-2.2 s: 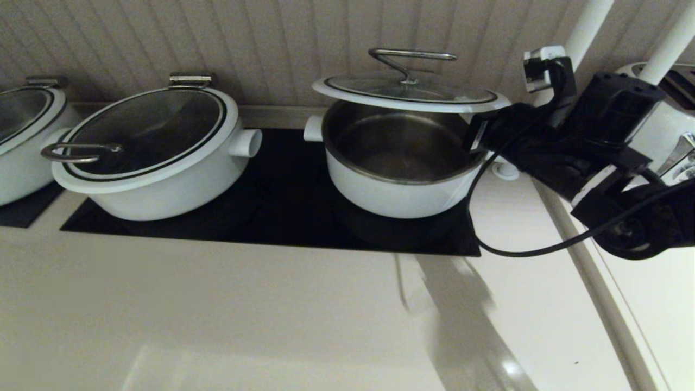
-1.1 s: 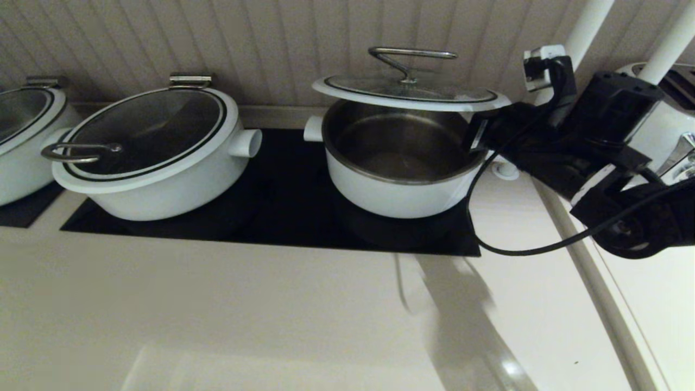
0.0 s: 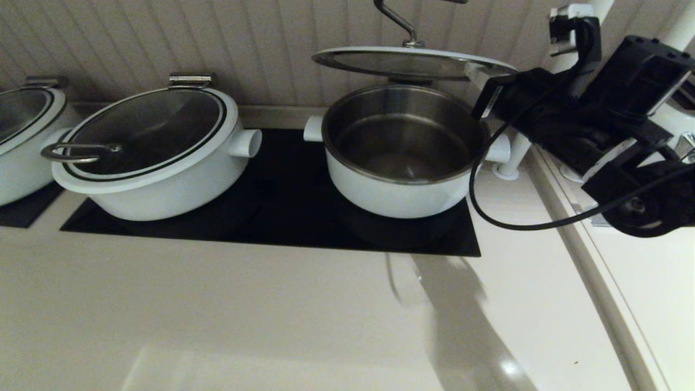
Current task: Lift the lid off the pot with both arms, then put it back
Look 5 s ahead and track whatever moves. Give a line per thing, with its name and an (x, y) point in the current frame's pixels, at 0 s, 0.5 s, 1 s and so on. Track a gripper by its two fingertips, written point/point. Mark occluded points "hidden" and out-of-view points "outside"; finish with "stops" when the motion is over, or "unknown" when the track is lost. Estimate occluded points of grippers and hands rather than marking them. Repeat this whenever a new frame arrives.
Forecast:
white-rimmed glass pot lid with metal handle: (415, 63) (418, 50) (420, 35) (423, 19) (425, 8) stops
robot's right gripper: (462, 66)/(464, 66) (463, 53)/(465, 52) (468, 28)/(470, 28) (477, 2)/(479, 2) outside outside outside outside outside (490, 11)/(492, 11) (492, 38)/(494, 38)

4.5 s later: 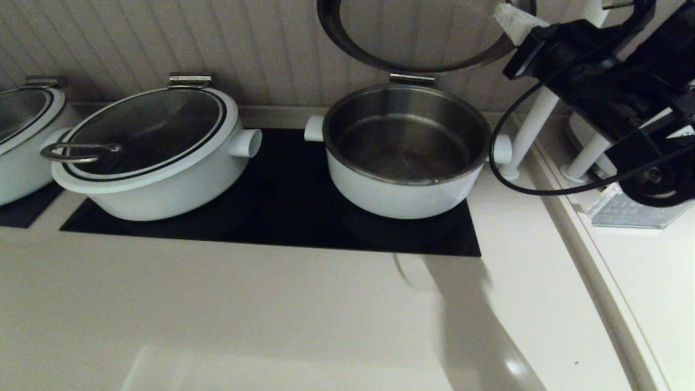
white-rimmed glass pot lid with metal handle: (426, 7) (426, 7) (426, 7) (426, 7) (426, 7) (426, 7) (426, 7) (425, 9) (423, 17) (421, 24) (419, 40)
robot's right gripper: (490, 12)/(492, 12) (493, 39)/(495, 39) (537, 12)/(539, 11) outside outside outside outside outside outside (503, 0)/outside (498, 8)/(499, 8)

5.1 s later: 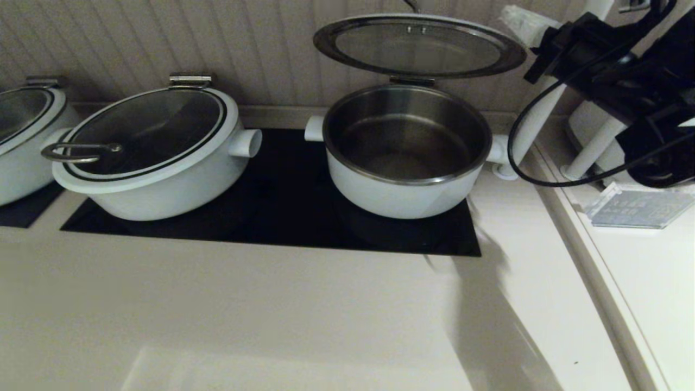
white-rimmed glass pot lid with metal handle: (419, 46) (417, 60) (414, 74) (411, 88) (409, 102) (407, 115) (405, 125) (404, 131) stops
robot's right gripper: (496, 13)/(498, 12) (483, 30)/(485, 30) (474, 53)/(475, 52) (469, 83)/(470, 82) (462, 101)/(463, 101) (446, 123)/(447, 122) (441, 139)/(442, 138) (436, 149)/(437, 148) (434, 158)/(435, 157) stops

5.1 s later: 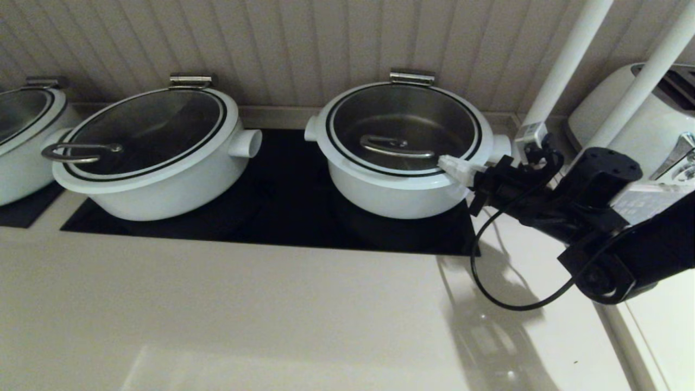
robot's right gripper: (435, 160)/(436, 159) (442, 155)/(443, 154) (455, 149)/(456, 148) (490, 154)/(491, 153) (569, 197)/(571, 196) (620, 246)/(622, 245) (654, 271)/(657, 270) (663, 327)/(666, 327) (680, 366)/(683, 365) outside outside

